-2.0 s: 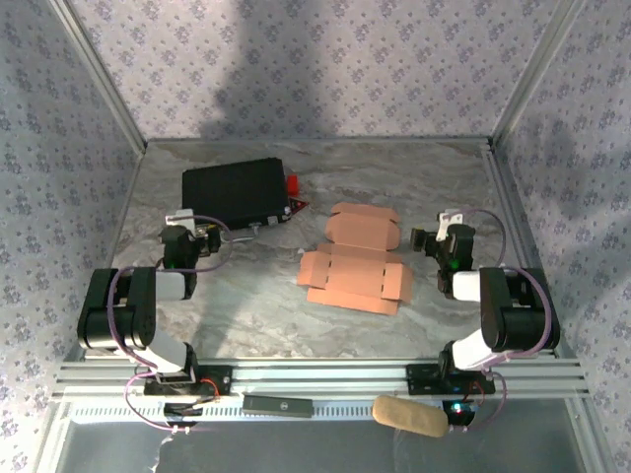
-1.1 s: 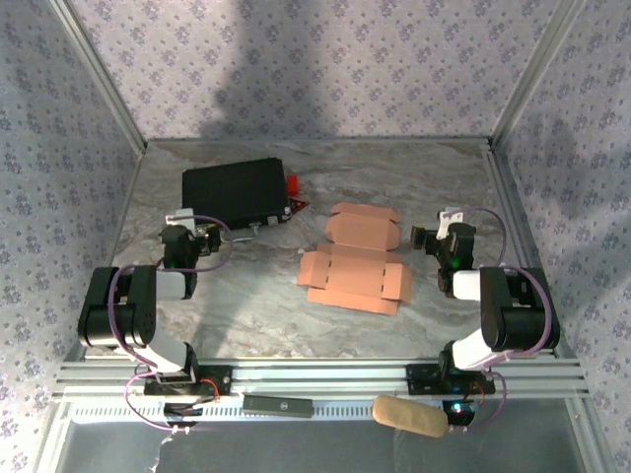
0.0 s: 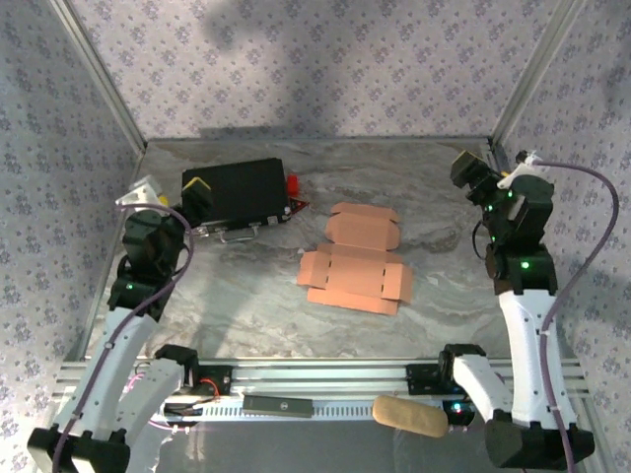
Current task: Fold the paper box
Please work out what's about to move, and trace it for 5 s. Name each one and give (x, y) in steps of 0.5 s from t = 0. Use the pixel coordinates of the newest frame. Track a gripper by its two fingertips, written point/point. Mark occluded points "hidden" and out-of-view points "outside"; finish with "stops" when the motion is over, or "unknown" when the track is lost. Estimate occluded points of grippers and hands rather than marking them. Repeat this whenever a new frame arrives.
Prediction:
orange cardboard box blank: (356, 259) (356, 259) (357, 259) (357, 258) (358, 256) (360, 253) (362, 250) (364, 247) (366, 247) (366, 246) (361, 237)
robot's left gripper: (170, 198)/(200, 182) (292, 302)/(312, 292) (311, 290)/(322, 277) (311, 284)/(318, 275) (313, 278)/(313, 278) (316, 274)/(316, 274) (319, 271)/(319, 271) (323, 267)/(323, 267) stops
robot's right gripper: (465, 156)/(497, 175) (402, 273)/(423, 292) (398, 271)/(416, 290) (399, 271)/(416, 289) (398, 272)/(416, 290) (395, 289)/(408, 311) (392, 289)/(399, 313) (380, 283)/(383, 304) (379, 285)/(383, 304) (369, 278)/(372, 291) (371, 272)/(371, 272)

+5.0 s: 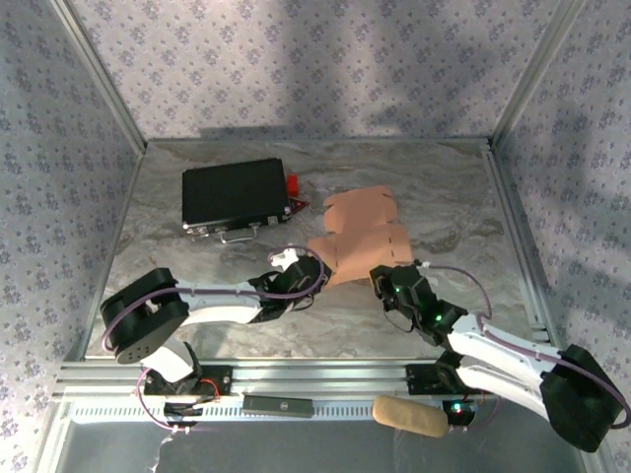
orange cardboard box blank: (361, 237) (386, 228) (383, 256) (366, 264) (370, 266) (369, 266) (371, 257) (369, 248) (367, 241) (367, 242) (368, 246)
robot's left gripper: (327, 269)/(327, 269) (283, 246)/(300, 230) (246, 255)/(265, 240) (266, 260)/(285, 247) (315, 245)/(335, 234) (332, 242)/(352, 232) (282, 228)/(294, 218) (307, 259)/(309, 256) (320, 245)/(323, 239) (334, 241)/(338, 234) (321, 262)/(327, 253)
robot's right gripper: (371, 271)/(371, 272) (390, 227)/(390, 227) (391, 243)/(391, 243) (365, 229)/(365, 230) (365, 223)/(365, 224) (366, 224)/(366, 224) (381, 217)/(381, 217) (385, 209)/(385, 209) stops

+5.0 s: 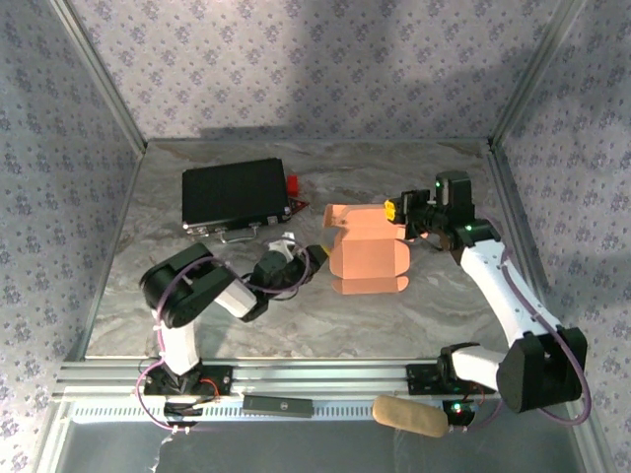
orange cardboard box blank: (369, 246) (355, 246) (353, 253) (354, 251) (356, 248) (361, 246) (363, 245) (364, 245) stops
robot's left gripper: (323, 259)/(329, 251) (279, 268)/(290, 259) (266, 261)/(274, 258) (279, 251)/(288, 249) (282, 244)/(290, 244) (303, 238)/(309, 240) (310, 243)/(316, 246) (320, 247)/(325, 250) (289, 241)/(308, 246) (302, 253)/(315, 260) (317, 237)/(329, 246)
robot's right gripper: (385, 207)/(385, 207) (359, 212)/(359, 212) (355, 221)/(355, 222) (350, 216)/(350, 216) (350, 210)/(350, 210) (353, 209)/(353, 209) (353, 209)/(353, 209) (354, 208)/(354, 209) (358, 209)/(358, 209) stops

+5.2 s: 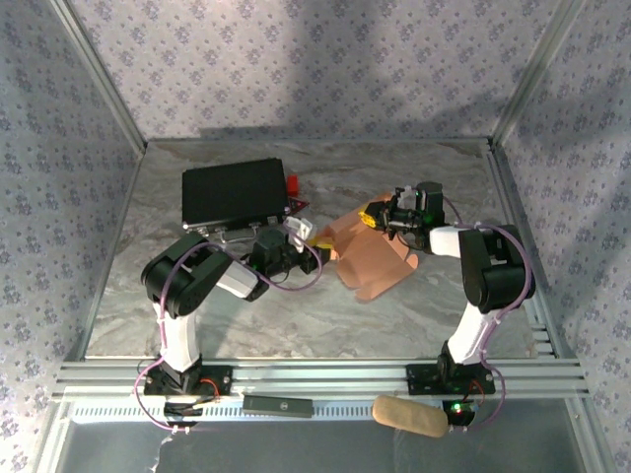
orange cardboard box blank: (369, 246) (364, 246) (360, 245) (337, 250) (324, 254) (328, 252) (333, 250) stops
robot's left gripper: (321, 238)/(332, 247) (327, 244)/(338, 253) (316, 250)/(329, 261) (255, 246)/(273, 252) (247, 263)/(257, 264) (264, 246)/(275, 248) (279, 250)/(290, 254) (289, 253)/(300, 258) (292, 250)/(305, 256) (294, 248)/(308, 254) (293, 246)/(310, 251)
robot's right gripper: (360, 212)/(360, 213) (359, 211)/(360, 212) (356, 212)/(356, 212) (318, 220)/(318, 220) stops

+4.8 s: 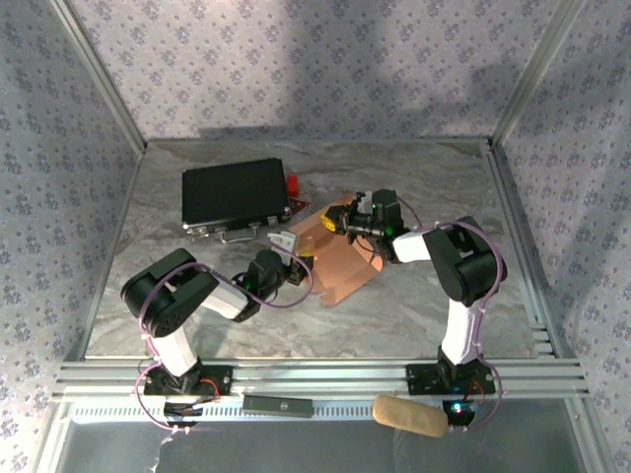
orange cardboard box blank: (334, 249) (333, 247) (333, 245) (333, 244) (333, 243) (334, 244) (330, 245) (323, 246) (320, 258) stops
robot's left gripper: (294, 248)/(310, 254) (293, 244)/(311, 249) (294, 240)/(311, 244) (295, 237)/(308, 239) (297, 234)/(305, 235) (299, 232)/(299, 232) (295, 228)/(296, 228) (279, 240)/(279, 240) (277, 246)/(278, 246) (282, 248)/(283, 248) (286, 245)/(287, 245)
robot's right gripper: (320, 216)/(320, 216) (320, 215)/(320, 215) (321, 213)/(322, 213) (323, 212)/(323, 212) (324, 210)/(324, 210) (325, 208)/(325, 208) (327, 207)/(331, 223) (353, 192)/(366, 206) (335, 210)/(350, 222) (328, 213)/(340, 223) (331, 217)/(346, 231)

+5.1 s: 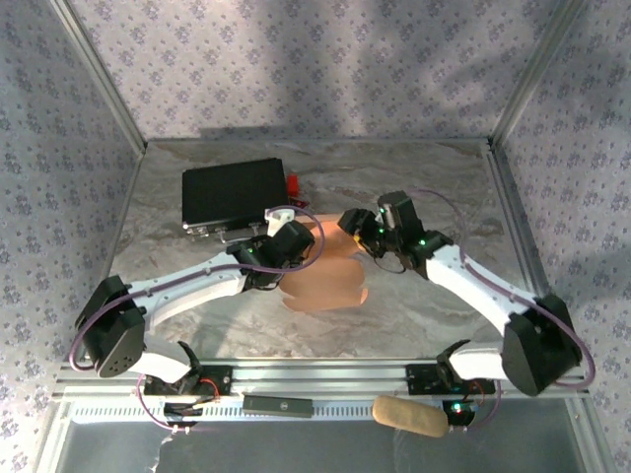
orange cardboard box blank: (323, 261) (321, 257) (316, 248) (310, 238) (307, 237) (305, 237) (307, 237) (306, 237) (306, 237) (309, 238) (314, 236)
robot's left gripper: (286, 244)/(286, 244) (287, 242)/(287, 242) (278, 220)/(279, 220) (285, 221)/(286, 221) stops
robot's right gripper: (340, 223)/(354, 237) (373, 230)/(384, 239) (379, 221)/(384, 223) (368, 217)/(373, 217) (357, 223)/(361, 221) (349, 223)/(354, 221) (361, 215)/(367, 213) (356, 216)/(362, 215) (344, 217)/(351, 214) stops

